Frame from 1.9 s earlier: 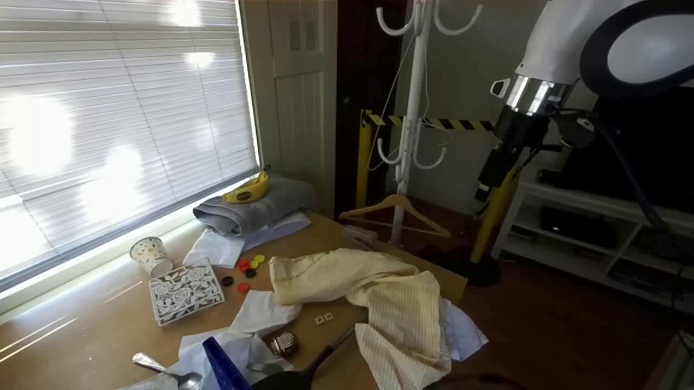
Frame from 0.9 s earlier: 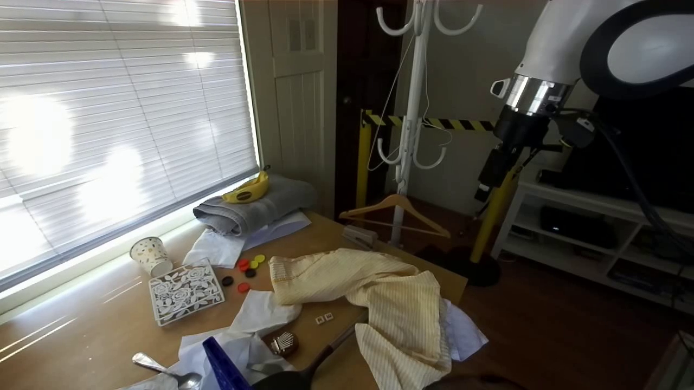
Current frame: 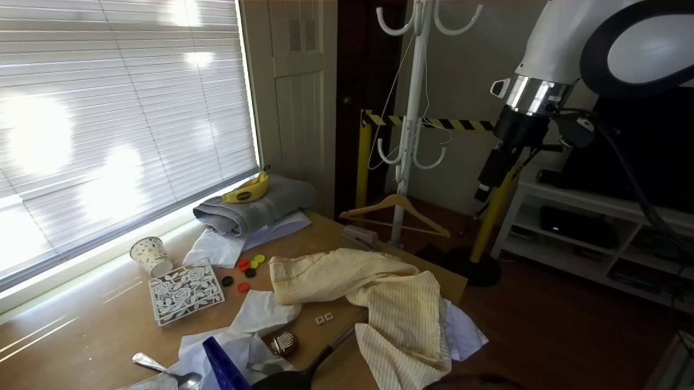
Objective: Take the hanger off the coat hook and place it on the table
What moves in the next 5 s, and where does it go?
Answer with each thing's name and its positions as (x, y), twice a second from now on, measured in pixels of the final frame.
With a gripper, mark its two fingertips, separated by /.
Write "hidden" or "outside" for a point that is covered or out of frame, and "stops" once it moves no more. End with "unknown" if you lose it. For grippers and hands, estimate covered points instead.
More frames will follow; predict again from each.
gripper: (494, 185)/(480, 198) (494, 185)/(480, 198) (494, 185)/(480, 198) (498, 163)/(492, 177) (512, 138)/(517, 154) (510, 129)/(512, 144) (523, 86)/(520, 100) (513, 67)/(505, 76) (506, 67)/(498, 75) (505, 68)/(497, 76) (499, 63)/(491, 68)

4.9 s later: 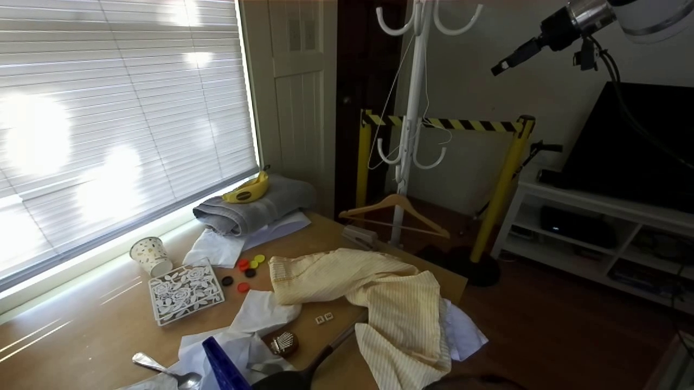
white wire hanger: (408, 108) (408, 108) (408, 108) (408, 108) (408, 108) (408, 108) (407, 107) (406, 106) (409, 85) (409, 77) (399, 99)
gripper: (501, 67)/(493, 73) (483, 62)/(480, 66) (468, 79)/(466, 83) (479, 44)/(469, 51) (452, 70)/(445, 76) (435, 83)/(427, 90) (426, 89)/(422, 93) (421, 93)/(421, 93) (426, 78)/(425, 78) (428, 49)/(428, 50) (410, 43)/(410, 44)

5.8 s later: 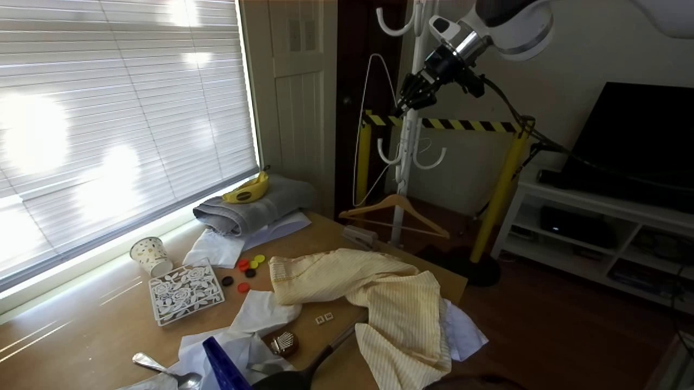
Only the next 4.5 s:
white wire hanger: (384, 132) (379, 155) (375, 177) (363, 192) (355, 203) (361, 209) (366, 215) (369, 220) (367, 224) (364, 228)
gripper: (395, 115)/(395, 116) (386, 156)/(386, 157) (382, 159)/(383, 159) (356, 168)/(356, 168) (358, 199)/(359, 199) (360, 203)/(361, 203) (367, 204)/(368, 205) (370, 201)/(371, 201) (361, 213)/(361, 213) (354, 217)/(355, 216)

